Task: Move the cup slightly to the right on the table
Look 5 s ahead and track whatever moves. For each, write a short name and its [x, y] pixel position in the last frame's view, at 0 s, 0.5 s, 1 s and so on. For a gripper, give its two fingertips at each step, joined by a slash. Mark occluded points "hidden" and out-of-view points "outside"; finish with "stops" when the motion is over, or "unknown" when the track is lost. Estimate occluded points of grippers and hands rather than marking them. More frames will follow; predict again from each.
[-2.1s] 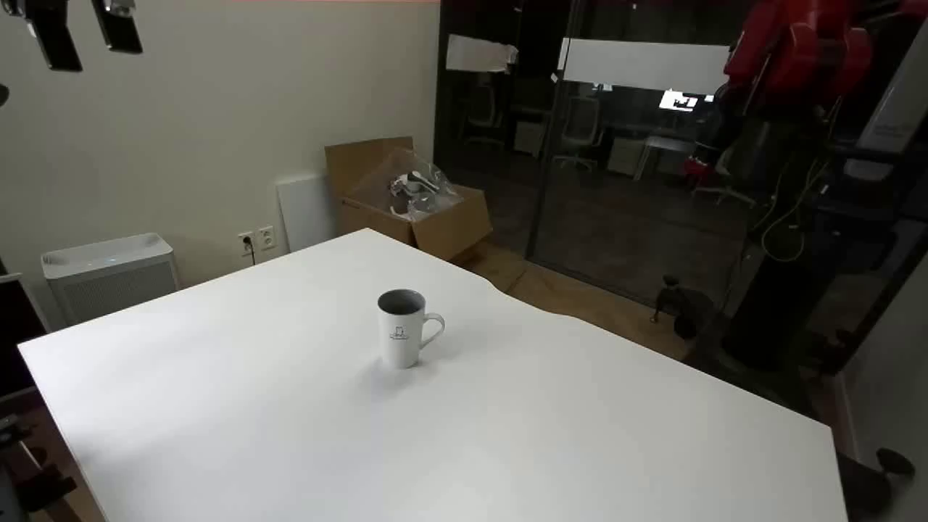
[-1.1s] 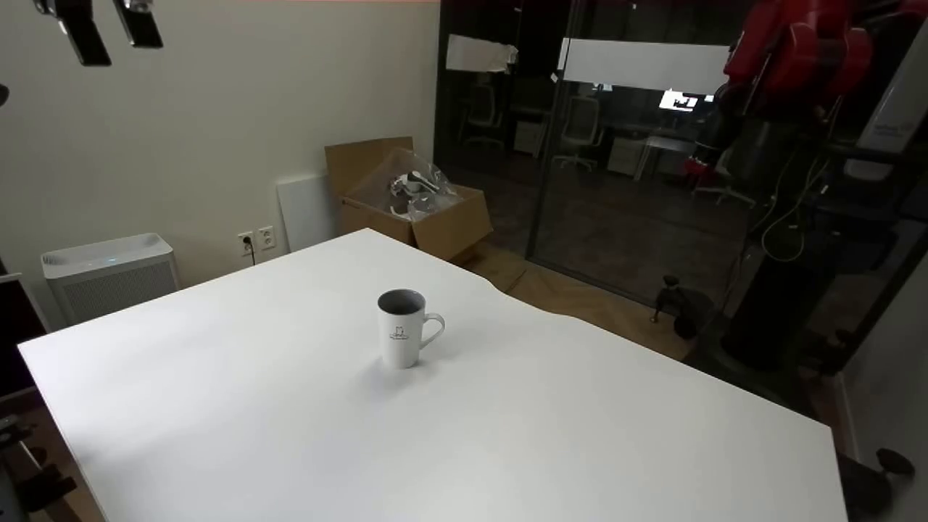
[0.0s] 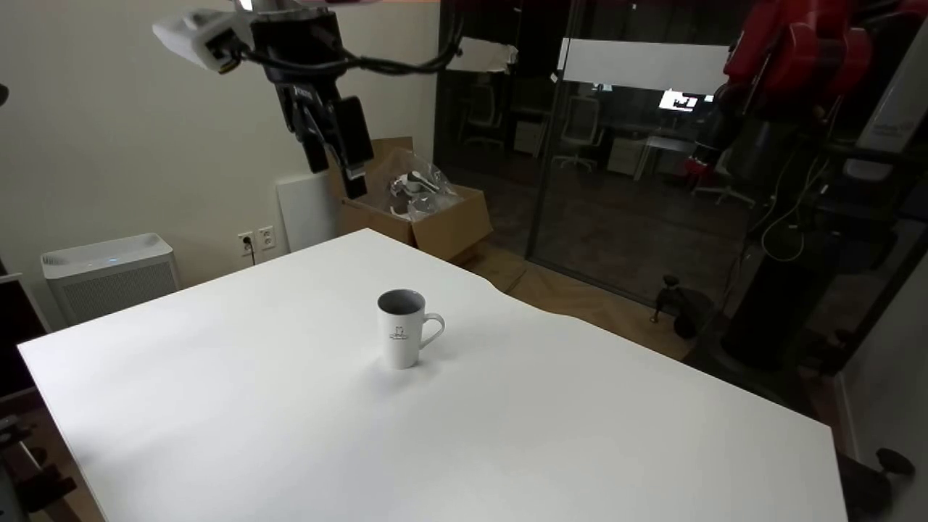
gripper: [359, 192]/[325, 169] [362, 240]/[329, 212] [365, 247]/[331, 219] [434, 285]/[398, 253] [456, 310]/[421, 282] [455, 309]/[421, 284] [461, 302]/[429, 287] [444, 295]/[419, 279] [420, 300]/[396, 284] [398, 301]/[371, 286] [421, 298]/[384, 290]

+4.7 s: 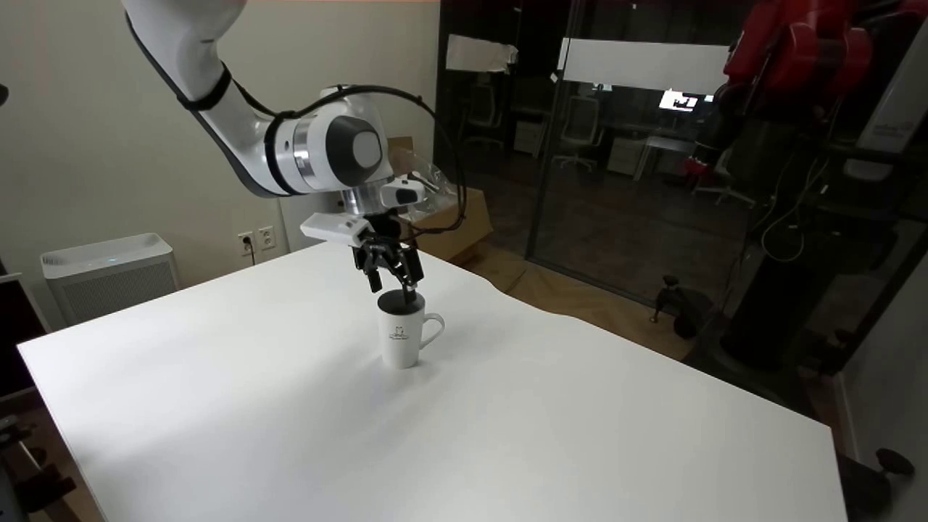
white mug: [405, 328] [403, 328] [395, 328] [391, 328] [389, 328] [389, 328] [389, 332] [389, 334] [399, 342] [414, 360] [428, 385]
gripper: [410, 299]/[379, 289] [425, 297]/[386, 289] [413, 292]/[380, 276] [393, 291]/[367, 270] [379, 301]/[356, 278] [387, 314]/[369, 296] [378, 313]/[371, 308] [374, 313]/[371, 310] [380, 314]/[377, 312] [408, 339]/[406, 335] [430, 362]/[429, 357]

